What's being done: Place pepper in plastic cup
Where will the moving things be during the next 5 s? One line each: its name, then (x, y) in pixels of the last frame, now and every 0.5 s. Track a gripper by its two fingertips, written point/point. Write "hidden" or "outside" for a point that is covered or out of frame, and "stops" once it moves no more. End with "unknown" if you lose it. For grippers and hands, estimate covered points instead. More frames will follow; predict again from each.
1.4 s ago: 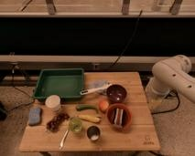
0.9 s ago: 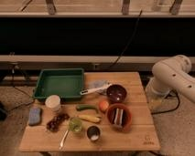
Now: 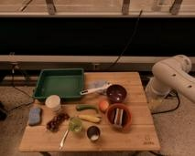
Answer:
robot's right gripper: (150, 111)/(145, 93) (150, 111)/(145, 93) (150, 111)/(145, 93) (140, 109)/(136, 92) (122, 104)/(117, 89) (108, 104)/(103, 89) (100, 107)/(95, 93) (96, 110)/(91, 97) (92, 112)/(88, 99) (91, 112)/(87, 99) (91, 115)/(87, 102)

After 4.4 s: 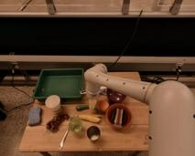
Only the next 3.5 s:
green pepper: (87, 108) (87, 108) (87, 107) (88, 108) (89, 108) (84, 115) (78, 123) (73, 124)
robot's right gripper: (91, 112)/(87, 99) (91, 114)/(87, 101) (89, 113)/(88, 105) (91, 108)/(89, 103) (93, 108)/(91, 103) (91, 120)/(89, 114) (83, 124)/(80, 119) (79, 129)/(73, 119)

